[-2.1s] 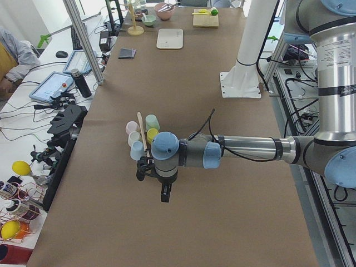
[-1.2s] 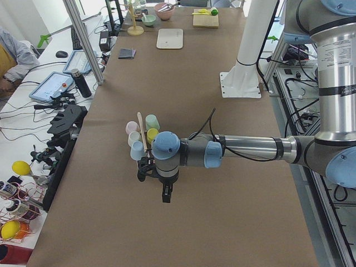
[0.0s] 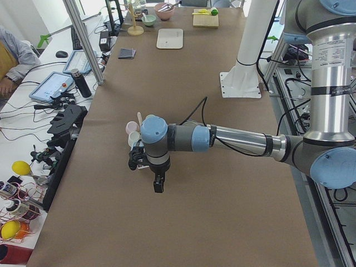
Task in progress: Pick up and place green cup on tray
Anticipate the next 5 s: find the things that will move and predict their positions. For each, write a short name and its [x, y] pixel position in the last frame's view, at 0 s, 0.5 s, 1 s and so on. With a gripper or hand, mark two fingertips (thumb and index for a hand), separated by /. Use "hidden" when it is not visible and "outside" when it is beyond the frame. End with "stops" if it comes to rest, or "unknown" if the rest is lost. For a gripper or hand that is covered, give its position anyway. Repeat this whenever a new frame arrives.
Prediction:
robot's left gripper: [161, 189]/[164, 170] [145, 173]/[151, 156] [132, 138]/[142, 128] [140, 109]/[154, 106] [148, 99]/[164, 101] [142, 102]/[158, 105] [146, 106]/[161, 109] [145, 108]/[160, 111] [144, 109]/[158, 112] [145, 112]/[159, 116] [145, 115]/[160, 120]
robot's right gripper: [181, 5]/[182, 0] [183, 6]/[184, 1] [183, 11]/[184, 7] [181, 15]/[181, 12] [178, 22]/[177, 18] [173, 27]/[171, 23] [172, 30]/[171, 26] [172, 31]/[172, 28] stops

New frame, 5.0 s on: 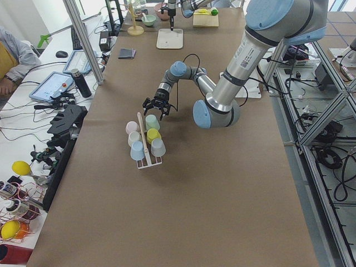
pale green cup: [152, 123] [152, 123] [152, 123] [152, 123] [152, 123] [152, 122] [152, 120] [153, 114] [158, 111] [163, 107] [166, 103]
cream rectangular tray: [170, 39] [171, 40] [172, 40] [164, 38] [157, 36] [155, 46] [156, 65] [156, 73] [155, 77] [154, 80] [154, 82]
robot's left gripper: [145, 115]/[160, 120] [145, 115]/[160, 120] [145, 117]/[159, 121] [145, 120]/[158, 124] [145, 121]/[158, 126] [146, 123]/[156, 126] [146, 120]/[156, 123] [147, 112]/[157, 115] [150, 107]/[161, 110] [159, 106]/[170, 109] [163, 105]/[173, 107]
robot's right gripper: [172, 32]/[172, 30] [172, 32]/[172, 31] [171, 30]/[171, 30] [168, 21]/[168, 21] [159, 21]/[159, 21] [157, 39]/[157, 39] [160, 54]/[160, 53] [160, 61]/[160, 61] [158, 65]/[158, 65] [157, 66]/[157, 66] [156, 65]/[156, 62]

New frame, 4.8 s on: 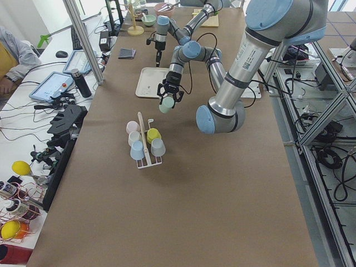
pale green cup: [166, 105] [166, 99] [158, 84] [148, 70] [145, 68] [144, 72] [144, 74] [143, 74] [143, 75] [145, 75] [148, 76]
person's hand: [1, 88]/[2, 95] [1, 88]/[2, 95] [1, 88]/[2, 95] [1, 88]/[2, 95] outside outside outside outside [2, 37]/[1, 33] stops
robot's left gripper: [162, 105]/[172, 108] [164, 101]/[170, 101] [156, 89]/[160, 85] [145, 75]/[150, 70] [145, 70]/[148, 65] [144, 77]/[146, 71] [143, 81]/[145, 75] [143, 83]/[144, 77] [142, 81]/[143, 74] [142, 81]/[142, 75] [146, 81]/[146, 75]
robot's right gripper: [157, 67]/[158, 65] [152, 56]/[154, 53] [151, 37]/[151, 32] [151, 22]/[151, 15] [165, 8]/[165, 2] [175, 7]/[175, 3] stops

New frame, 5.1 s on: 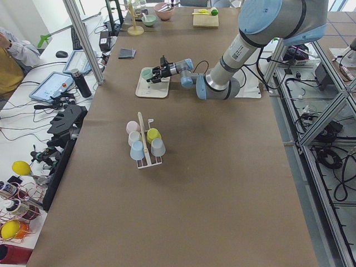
person's hand: [2, 38]/[1, 33] [2, 39]/[1, 35] [2, 40]/[1, 36] [2, 39]/[1, 36] [2, 39]/[1, 35] outside outside outside outside outside [2, 87]/[3, 93]
robot's left gripper: [147, 81]/[147, 75] [148, 81]/[148, 76] [148, 82]/[148, 76] [150, 83]/[150, 76] [151, 81]/[152, 74] [152, 79]/[153, 71] [152, 74]/[154, 66] [150, 65]/[155, 58] [139, 66]/[146, 60] [126, 79]/[134, 73] [108, 99]/[116, 91]

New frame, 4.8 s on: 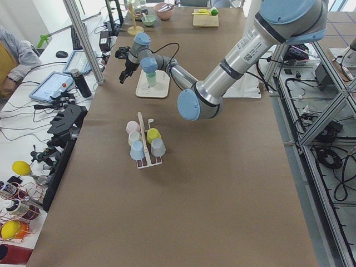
robot's left gripper: [116, 89]/[124, 82] [96, 118]/[105, 109] [96, 160]/[103, 144] [121, 191]/[127, 171] [149, 192]/[151, 171] [165, 195]/[165, 174] [168, 197]/[170, 176] [169, 197]/[170, 177] [172, 202]/[172, 182] [171, 209]/[172, 188] [161, 202]/[165, 181]

